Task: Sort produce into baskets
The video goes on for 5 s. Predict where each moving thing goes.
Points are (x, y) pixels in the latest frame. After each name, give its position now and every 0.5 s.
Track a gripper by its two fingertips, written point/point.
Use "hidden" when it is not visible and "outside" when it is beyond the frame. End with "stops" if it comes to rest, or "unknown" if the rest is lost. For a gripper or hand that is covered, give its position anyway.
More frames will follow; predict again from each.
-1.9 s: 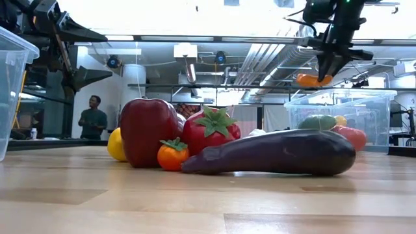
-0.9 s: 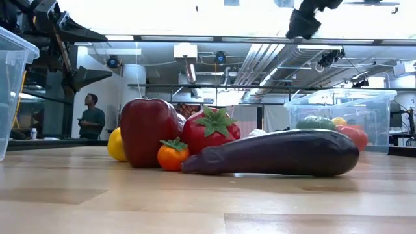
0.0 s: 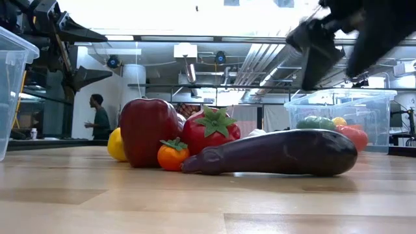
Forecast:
purple eggplant: (277, 153) (276, 153) (276, 155) (290, 93) (303, 31) (346, 56) (343, 88) (331, 115) stops
robot's right gripper: (342, 82)/(304, 92) (336, 138)/(298, 131) (340, 172)/(304, 159) (337, 161)/(310, 153) (335, 43)/(324, 45) (342, 62)/(351, 63) (328, 86)/(342, 86) (289, 40)/(299, 58) (271, 64)/(284, 80) (239, 83)/(253, 93) (228, 78)/(241, 88)

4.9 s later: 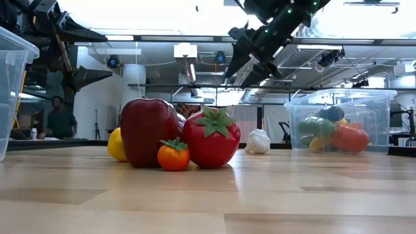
white garlic bulb: (258, 142) (258, 142) (259, 142) (259, 142) (260, 142) (258, 75) (250, 3) hidden hidden hidden hidden
robot's right gripper: (227, 78)/(240, 87) (232, 103)/(252, 110) (246, 126)/(263, 128) (252, 144)/(268, 145) (257, 149)/(269, 149) (251, 77)/(256, 83) outside/(240, 7) outside outside outside outside

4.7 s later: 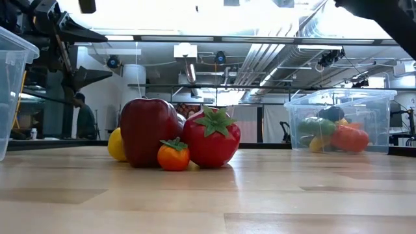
robot's left gripper: (111, 67)/(107, 34) (111, 67)/(107, 34) (111, 67)/(107, 34) (111, 67)/(107, 34) (111, 67)/(107, 34) (111, 67)/(107, 34) (111, 67)/(107, 34) (111, 67)/(107, 34) (111, 67)/(107, 34) (112, 45)/(104, 9) outside
robot's right gripper: outside outside outside outside outside outside outside outside (268, 16)/(269, 42) (270, 11)/(278, 40) (268, 26)/(277, 47)

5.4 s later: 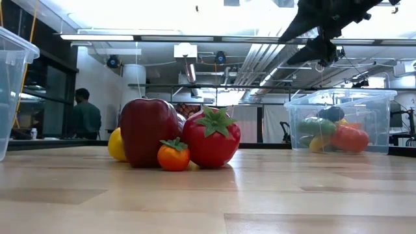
white garlic bulb: hidden hidden hidden hidden hidden hidden hidden hidden hidden (236, 38) (255, 48)
robot's left gripper: outside outside outside outside outside outside outside outside outside (198, 16)/(200, 4) (281, 48)/(288, 38)
robot's right gripper: (279, 45)/(287, 63) (281, 48)/(289, 66) (280, 46)/(288, 65) (280, 46)/(288, 64) (280, 46)/(288, 64) (280, 45)/(288, 64) (281, 45)/(288, 64) (281, 46)/(289, 64) (271, 16)/(277, 39) outside outside

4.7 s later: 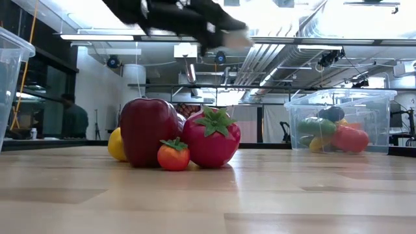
white garlic bulb: (236, 38) (268, 55) (300, 72) (318, 85) (326, 96) (334, 107) stops
robot's left gripper: (243, 33)/(247, 21) (301, 42)/(308, 32) (313, 61)/(323, 56) (313, 69)/(326, 63) (305, 56)/(323, 48) (248, 42)/(234, 10) (199, 49)/(201, 19) (182, 69)/(192, 43) (163, 85)/(168, 81) (168, 93)/(171, 91) (169, 100)/(174, 95)

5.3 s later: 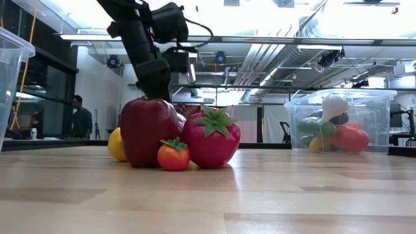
round red fruit: hidden hidden (174, 110) (97, 31) hidden hidden hidden hidden hidden hidden hidden
robot's left gripper: (171, 116)/(172, 113) (170, 136)/(171, 138) (176, 105)/(179, 103) (104, 38)/(100, 13) outside outside outside (180, 92)/(185, 80) (189, 124)/(201, 120) (187, 134)/(202, 132) (186, 140)/(197, 139)
robot's right gripper: outside outside outside outside outside/(284, 3) outside/(284, 4) outside outside outside outside/(282, 0) outside/(282, 0)

